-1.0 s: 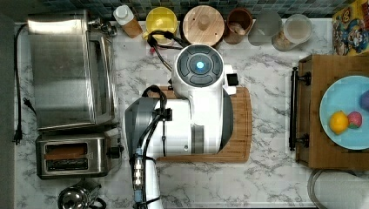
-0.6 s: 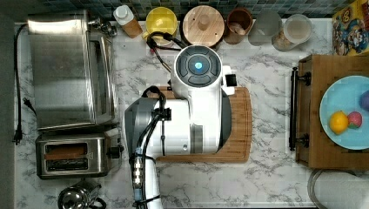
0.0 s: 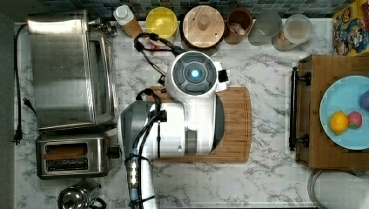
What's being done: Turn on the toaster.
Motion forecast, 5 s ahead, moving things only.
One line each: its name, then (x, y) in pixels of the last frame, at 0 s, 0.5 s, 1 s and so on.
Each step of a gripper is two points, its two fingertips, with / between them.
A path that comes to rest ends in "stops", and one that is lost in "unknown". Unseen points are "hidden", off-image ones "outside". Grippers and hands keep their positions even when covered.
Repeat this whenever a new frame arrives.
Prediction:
gripper: (183, 94)/(178, 91) (160, 120)/(154, 118) (141, 144)/(136, 144) (124, 148)/(119, 148) (121, 143)/(116, 143) (116, 147)/(111, 148) (119, 149)/(114, 150) (120, 151)/(116, 152) (122, 150)/(117, 150) stops

